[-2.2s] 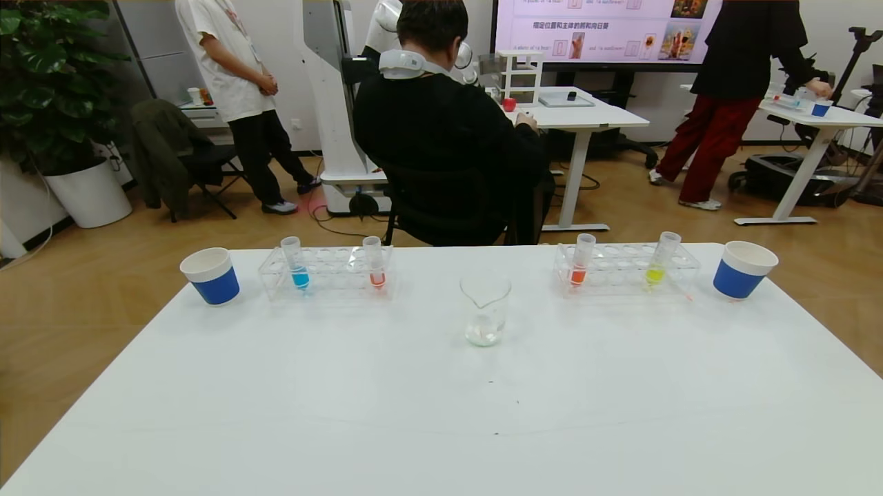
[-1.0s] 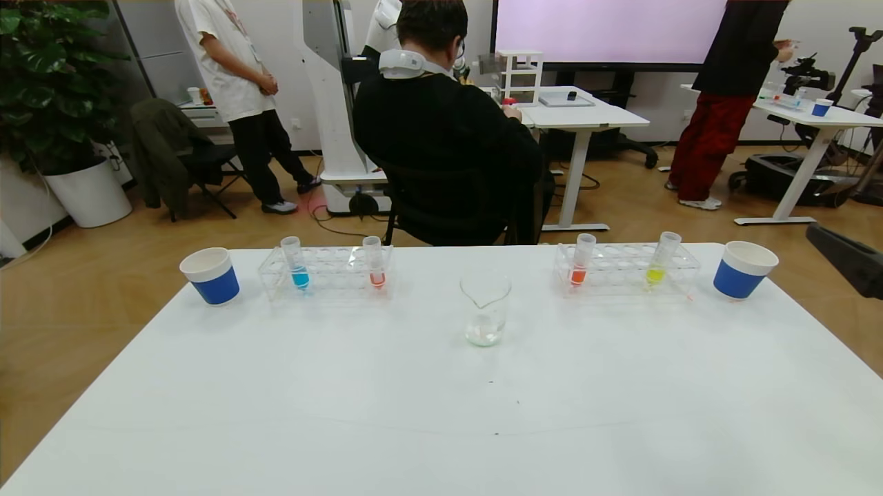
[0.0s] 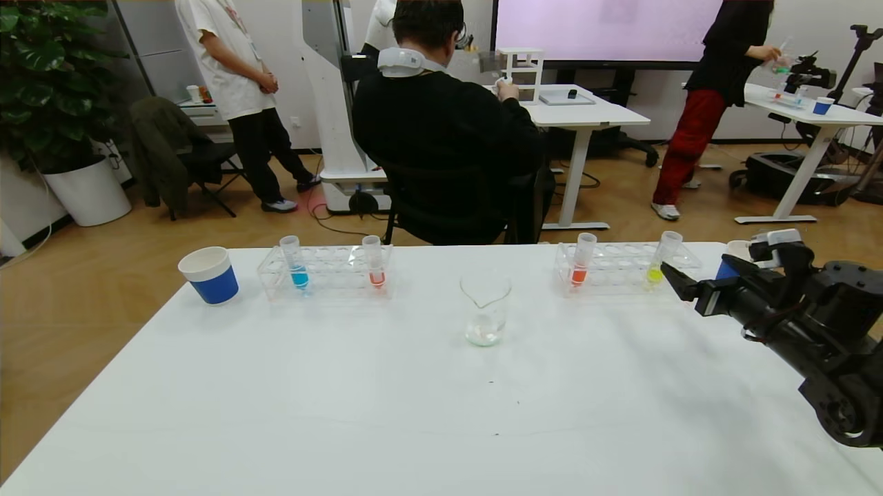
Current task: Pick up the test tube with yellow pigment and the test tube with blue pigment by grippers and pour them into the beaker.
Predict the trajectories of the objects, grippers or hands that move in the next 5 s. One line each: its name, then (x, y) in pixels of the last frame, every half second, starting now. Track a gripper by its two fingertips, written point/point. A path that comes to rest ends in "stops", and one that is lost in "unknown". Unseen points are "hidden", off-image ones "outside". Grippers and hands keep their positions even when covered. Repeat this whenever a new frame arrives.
test tube with yellow pigment: (662, 260) (662, 260) (662, 260) (662, 260) (662, 260) (667, 250) (673, 231) (650, 207) (581, 172) (544, 195) (506, 218)
right gripper: (661, 265)/(723, 255) (649, 271)/(706, 264) (639, 255)/(693, 248) (640, 247)/(684, 243) (651, 245)/(678, 245) (656, 235)/(683, 236) (661, 215)/(690, 217) (637, 193)/(666, 191) (566, 163)/(595, 154) (531, 197)/(548, 179) (497, 231)/(501, 204)

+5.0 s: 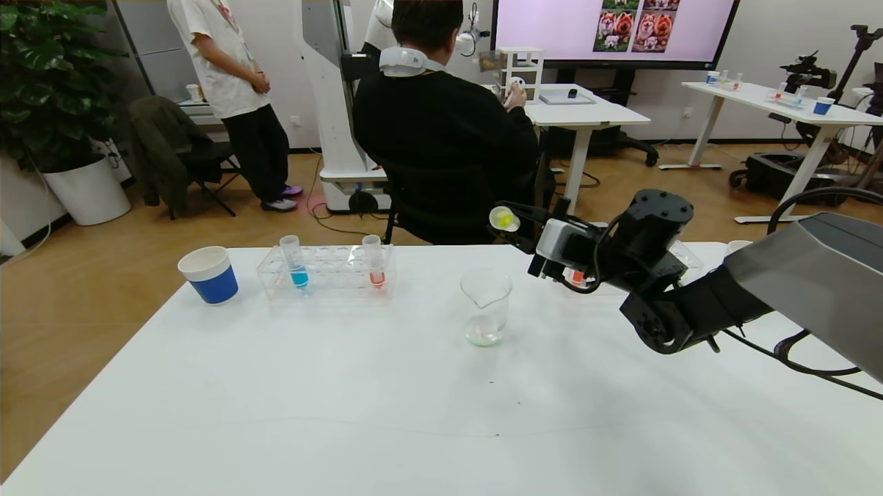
test tube with yellow pigment: (506, 218) (500, 230) (494, 242) (493, 242) (494, 234) (492, 227) (492, 221) (492, 220) (498, 208) (528, 155) (578, 187)
right gripper: (497, 231)/(501, 204) (493, 245)/(493, 217) (488, 258)/(484, 230) (487, 258)/(481, 231) (489, 250)/(481, 225) (488, 244)/(480, 220) (487, 238)/(479, 215) (488, 236)/(480, 213) (490, 222)/(486, 196) (511, 154)/(533, 138) (559, 175)/(593, 167)

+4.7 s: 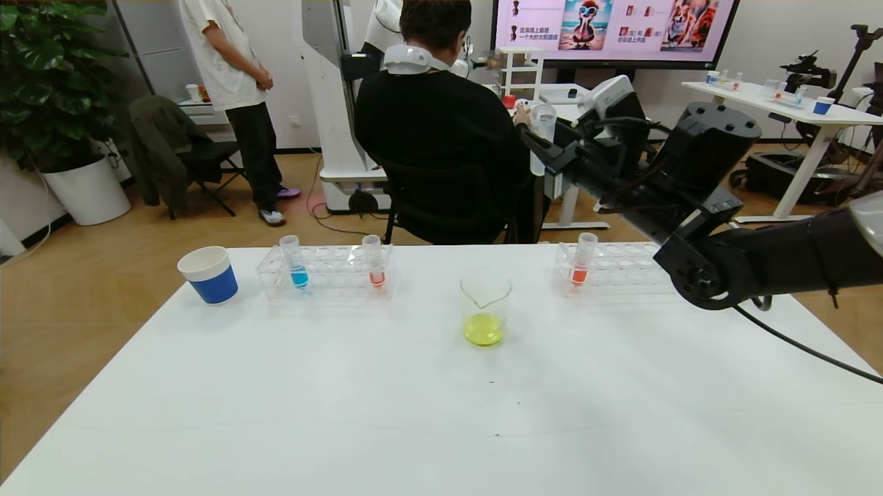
test tube with yellow pigment: (541, 139) (597, 212) (652, 214) (708, 212) (763, 209) (755, 227) (747, 245) (741, 259) stops
right gripper: (521, 132)/(555, 121) (578, 197)/(613, 190) (635, 200)/(668, 195) (692, 198)/(723, 196) (749, 197)/(778, 197) (737, 206)/(775, 205) (725, 216)/(772, 213) (710, 216)/(767, 210) (687, 179)/(752, 163) (677, 139)/(742, 127) (671, 114)/(735, 106)

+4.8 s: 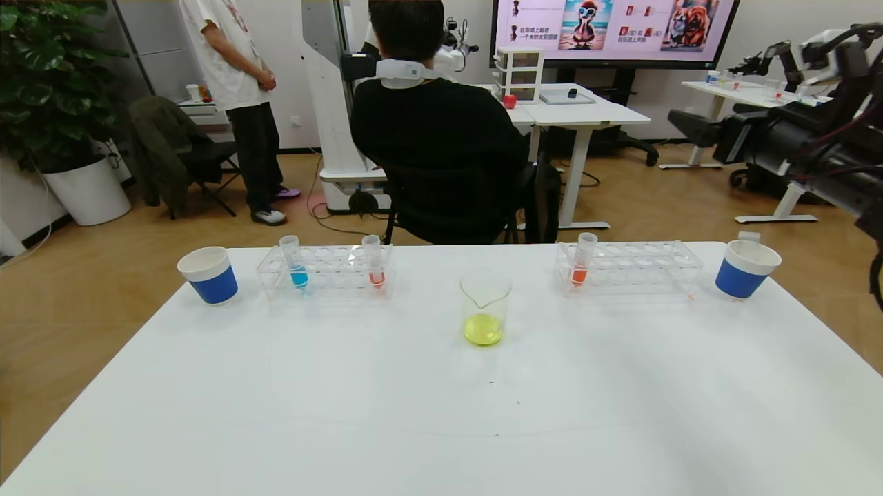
left gripper: outside outside outside outside outside outside outside outside outside (181, 214)/(259, 216) (232, 269)/(295, 272)

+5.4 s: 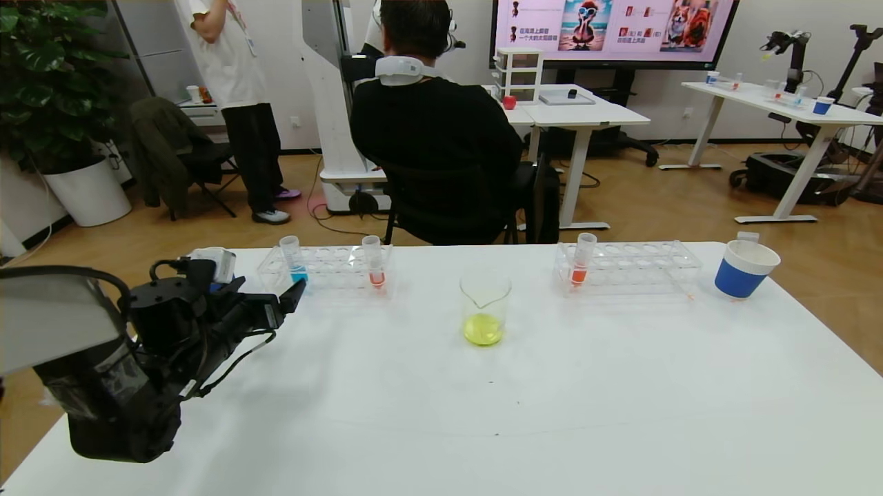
test tube with blue pigment: (295, 265) (295, 265) (295, 265) (295, 264) (292, 256) (291, 225) (321, 196) (409, 187) (462, 209) (477, 229) (475, 235)
left gripper: (244, 278)/(305, 281) (262, 251)/(315, 251) (269, 247)/(318, 245) (278, 247)/(302, 246) (275, 241)/(300, 238) (273, 208)/(299, 207) (305, 177)/(332, 178) (397, 167)/(424, 176) (457, 193)/(481, 207) (478, 217)/(496, 236) (480, 224)/(489, 247)

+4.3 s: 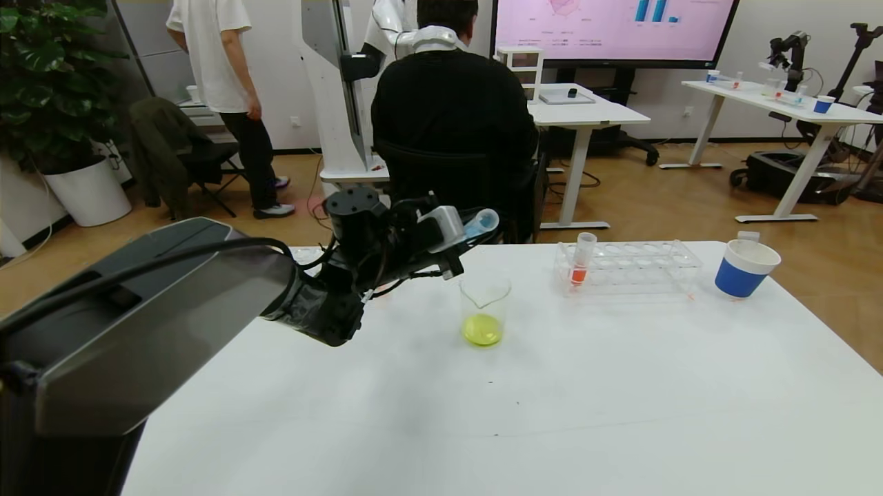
test tube with blue pigment: (477, 226) (476, 232) (474, 238) (475, 244) (474, 245) (471, 239) (468, 231) (467, 224) (465, 215) (429, 168) hidden
left gripper: (477, 214)/(499, 231) (479, 221)/(493, 242) (480, 228)/(486, 252) (484, 236)/(481, 262) (486, 240)/(477, 264) (484, 236)/(474, 258) (483, 231)/(471, 251) (484, 226)/(470, 247) (479, 212)/(472, 235) (429, 157)/(442, 177) (376, 134)/(401, 139)

